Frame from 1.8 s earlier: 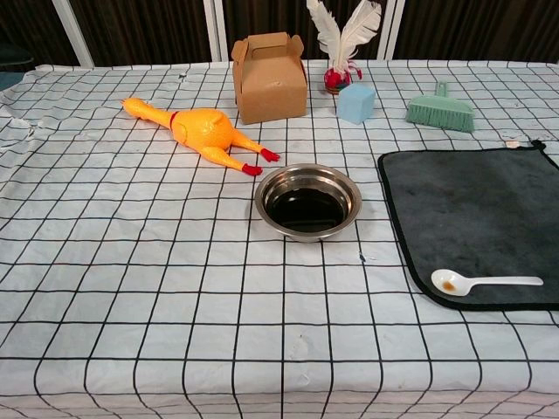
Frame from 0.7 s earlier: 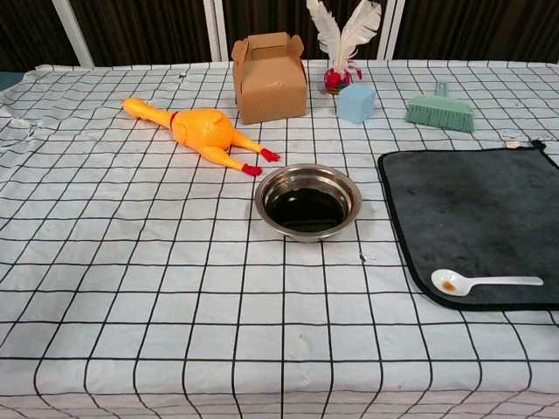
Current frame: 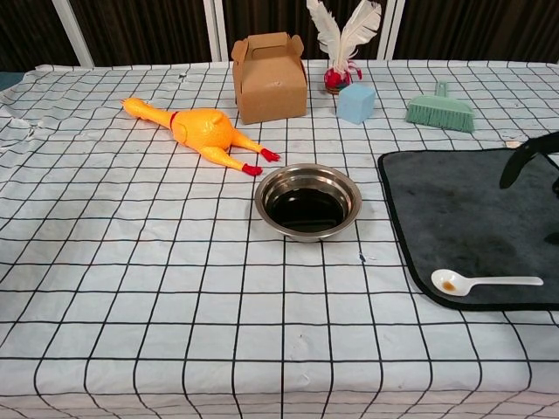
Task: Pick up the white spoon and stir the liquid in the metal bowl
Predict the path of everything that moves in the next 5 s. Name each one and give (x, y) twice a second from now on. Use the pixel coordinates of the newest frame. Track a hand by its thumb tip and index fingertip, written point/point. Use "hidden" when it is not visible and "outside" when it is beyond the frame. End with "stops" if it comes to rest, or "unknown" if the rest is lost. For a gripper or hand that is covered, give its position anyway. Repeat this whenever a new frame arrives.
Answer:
white plastic spoon: (480, 282) (480, 282) (480, 282) (480, 282) (480, 282) (480, 282) (481, 282) (480, 281) (487, 247) (473, 137) (409, 50)
five-fingered robot hand: (546, 239)/(504, 186) (520, 265)/(490, 227) (509, 282)/(489, 256) (517, 284)/(504, 263) (518, 286)/(508, 269) (518, 287)/(510, 274) (518, 288)/(510, 276) (517, 286)/(510, 275) (525, 249)/(518, 237) (511, 132)/(507, 117) (446, 36)/(442, 17)

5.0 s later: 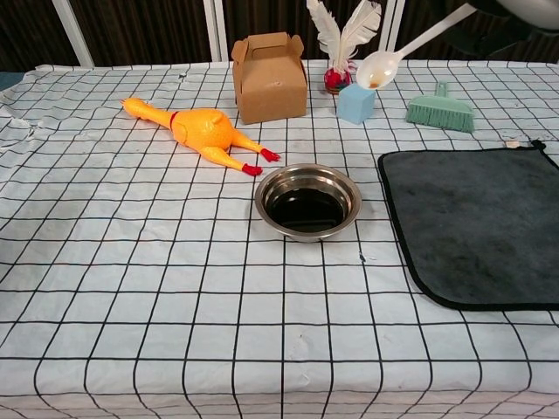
white plastic spoon: (409, 50) (351, 123) (324, 161) (316, 178) (305, 193) (305, 189) (324, 181) (337, 192) (327, 203) (305, 200) (307, 189)
five-fingered robot hand: (446, 36)/(442, 17) (388, 99)/(380, 87) (358, 134)/(349, 123) (348, 153)/(339, 143) (334, 172)/(325, 162) (333, 168)/(325, 160) (352, 161)/(344, 153) (366, 172)/(357, 163) (356, 183)/(348, 173) (334, 179)/(325, 169) (335, 167)/(327, 159)

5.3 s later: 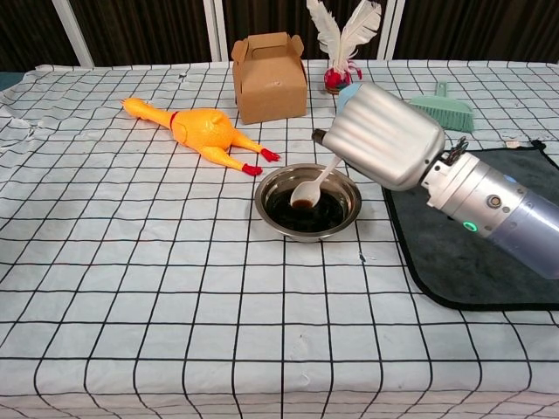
white plastic spoon: (317, 182) (337, 188) (321, 208) (300, 194) (310, 177) (326, 178) (341, 186) (339, 205) (309, 201) (305, 189) (315, 197)
five-fingered robot hand: (346, 161)/(337, 153) (367, 167)/(358, 157) (352, 189)/(342, 179) (326, 176)/(317, 166) (337, 160)/(329, 150) (356, 162)/(347, 152) (374, 169)/(365, 160) (370, 188)/(362, 177) (339, 184)/(330, 172) (334, 171)/(324, 158) (342, 173)/(322, 154)

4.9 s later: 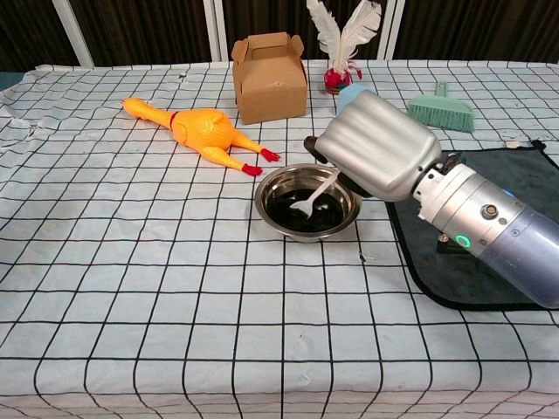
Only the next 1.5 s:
five-fingered robot hand: (341, 177)/(324, 161) (349, 156)/(316, 123) (477, 124)/(451, 43) outside

